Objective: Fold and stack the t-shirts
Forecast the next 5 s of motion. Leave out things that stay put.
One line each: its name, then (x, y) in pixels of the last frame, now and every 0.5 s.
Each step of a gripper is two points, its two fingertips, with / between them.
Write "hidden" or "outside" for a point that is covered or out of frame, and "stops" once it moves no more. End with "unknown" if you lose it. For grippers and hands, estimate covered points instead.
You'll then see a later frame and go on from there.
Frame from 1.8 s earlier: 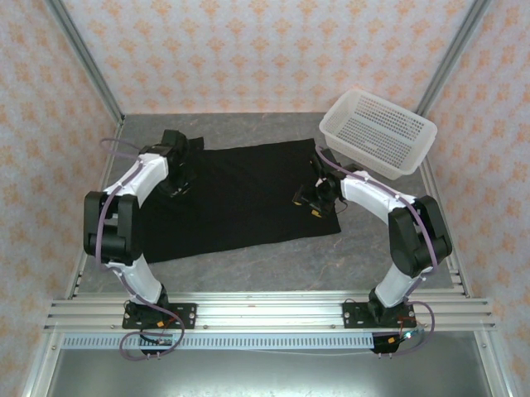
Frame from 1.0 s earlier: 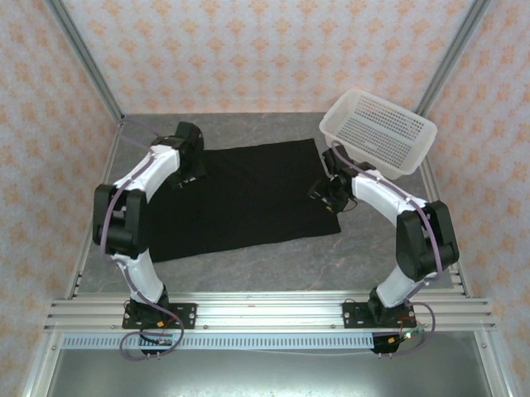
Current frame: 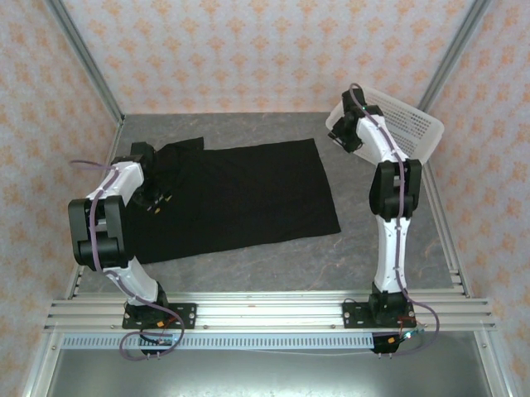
black t-shirt with floral print: (227, 200) (227, 202) (228, 203) (230, 206) (235, 214) stops
robot's left gripper: (157, 208)/(165, 201) (155, 202)/(163, 194) (160, 202)/(167, 195) (170, 212)/(178, 207) (173, 160)/(189, 153) (195, 149)/(213, 147) (203, 151)/(216, 150) (206, 151)/(207, 151) (187, 154)/(201, 150) (197, 153)/(200, 153) (192, 153)/(192, 153)
robot's right gripper: (335, 139)/(344, 146) (334, 141)/(344, 149) (293, 167)/(305, 174) (306, 197)/(317, 204) (302, 180)/(318, 187) (294, 166)/(311, 173) (298, 173)/(314, 180) (300, 162)/(316, 170) (305, 156)/(319, 164) (307, 161)/(321, 168) (311, 152)/(325, 159)

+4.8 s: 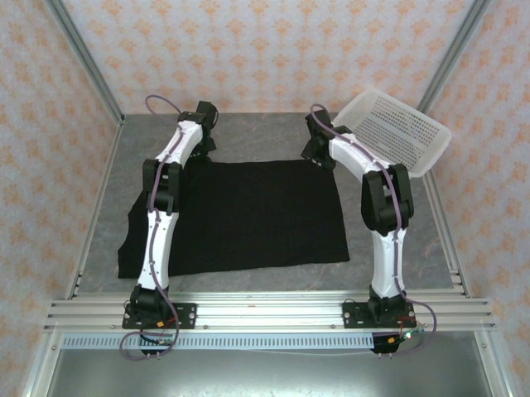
black t-shirt with floral print: (237, 217) (236, 216) (236, 216) (235, 215) (234, 215) (233, 216) (234, 224) (235, 230) stops
robot's left gripper: (196, 155)/(196, 154) (188, 146)/(188, 146) (188, 145)/(188, 145) (181, 131)/(181, 131) (164, 123)/(164, 123) (154, 156)/(154, 156) (134, 192)/(134, 192) (129, 238)/(129, 238) (117, 234)/(117, 234) (127, 253)/(127, 253) (130, 256)/(130, 256)
robot's right gripper: (310, 156)/(324, 164) (314, 152)/(328, 159) (319, 156)/(326, 159) (326, 156)/(326, 156) (330, 142)/(330, 142) (330, 156)/(330, 156) (338, 183)/(338, 183) (342, 199)/(342, 199) (346, 193)/(346, 193) (347, 211)/(347, 211) (346, 213)/(346, 213)

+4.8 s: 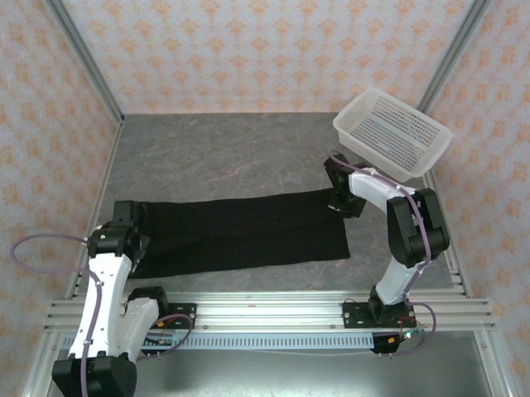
black t-shirt with floral print: (237, 233) (237, 233) (237, 233) (237, 233) (237, 233) (237, 233) (237, 233) (238, 233) (256, 231) (267, 229) (267, 229)
robot's left gripper: (129, 255)/(129, 255) (130, 254)/(130, 254) (137, 241)/(137, 241) (147, 241)/(147, 241) (175, 235)/(175, 235) (163, 236)/(163, 236) (143, 258)/(143, 258) (164, 230)/(164, 230) (161, 236)/(161, 236) (190, 230)/(190, 230) (220, 211)/(220, 211)
robot's right gripper: (346, 213)/(346, 213) (346, 213)/(346, 213) (340, 212)/(342, 213) (339, 203)/(352, 208) (334, 197)/(347, 202) (329, 197)/(343, 202) (323, 198)/(336, 202) (305, 189)/(315, 192) (331, 191)/(342, 195) (334, 186)/(347, 191) (316, 197)/(330, 201)

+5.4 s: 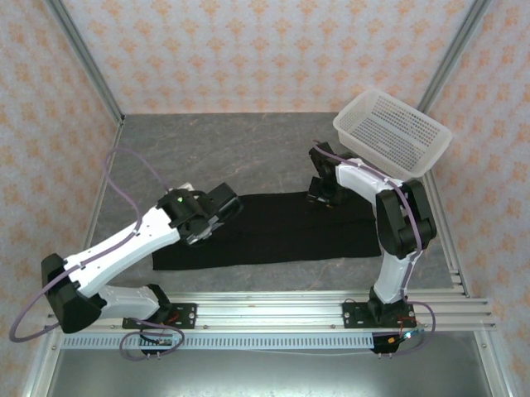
robot's left gripper: (200, 221)/(200, 221) (163, 236)/(163, 236) (161, 237)/(161, 237) (152, 248)/(164, 241) (154, 209)/(167, 197) (164, 204)/(171, 198) (159, 203)/(159, 203) (147, 195)/(158, 185) (179, 230)/(186, 223) (157, 224)/(164, 218) (183, 252)/(188, 246)
robot's right gripper: (314, 200)/(327, 204) (316, 204)/(329, 207) (319, 208)/(332, 212) (320, 207)/(335, 211) (321, 202)/(335, 207) (320, 206)/(335, 210) (324, 208)/(338, 213) (332, 197)/(347, 203) (347, 209)/(358, 213) (352, 204)/(363, 209) (339, 198)/(350, 201)

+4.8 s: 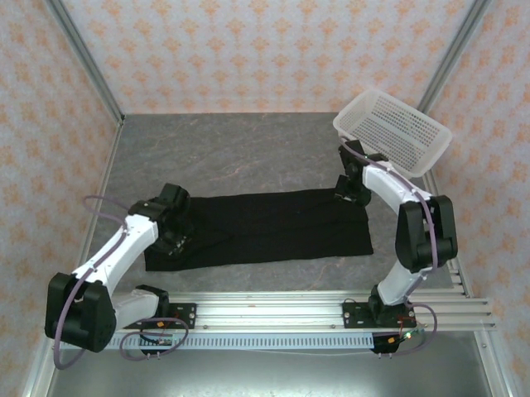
black t-shirt with floral print: (258, 228) (266, 214) (275, 204) (282, 201) (282, 201) (281, 201) (277, 199) (272, 198) stops
robot's left gripper: (179, 246)/(185, 239) (181, 238)/(185, 233) (217, 148)/(220, 144) (230, 136)/(238, 125) (235, 152)/(239, 146) (245, 144)/(248, 138) (256, 138)/(260, 130) (230, 146)/(242, 133) (207, 261)/(226, 253) (222, 276)/(237, 269) (231, 274)/(234, 273)
robot's right gripper: (343, 198)/(355, 201) (342, 208)/(353, 211) (330, 242)/(341, 248) (313, 231)/(325, 240) (301, 190)/(311, 193) (298, 202)/(307, 206) (289, 204)/(298, 209) (296, 188)/(310, 196) (304, 248)/(319, 255) (300, 266)/(315, 272) (299, 273)/(312, 278)

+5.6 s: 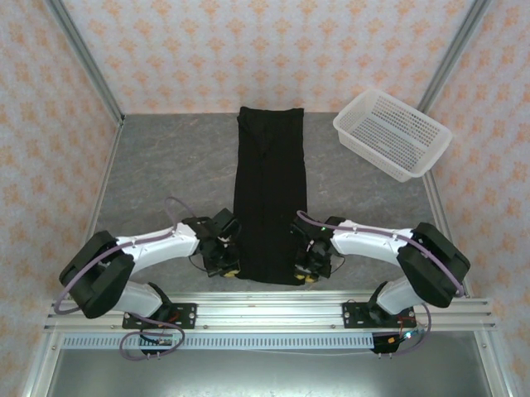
black t-shirt with floral print: (269, 197) (269, 196) (269, 187) (269, 176) (269, 165) (269, 163) (269, 163) (269, 163) (267, 177) (265, 194) (266, 205)
robot's left gripper: (235, 272)/(235, 272) (233, 272)/(233, 272) (238, 220)/(238, 220) (238, 176)/(238, 176) (240, 168)/(240, 168) (219, 171)/(233, 160) (221, 220)/(232, 207) (233, 214)/(239, 206) (237, 202)/(237, 202) (233, 237)/(233, 237) (226, 231)/(226, 231)
robot's right gripper: (301, 277)/(305, 278) (303, 271)/(303, 271) (305, 226)/(305, 226) (301, 179)/(301, 179) (297, 171)/(297, 171) (292, 164)/(308, 171) (297, 208)/(312, 219) (295, 209)/(303, 215) (298, 205)/(299, 205) (301, 235)/(301, 235) (307, 230)/(307, 230)

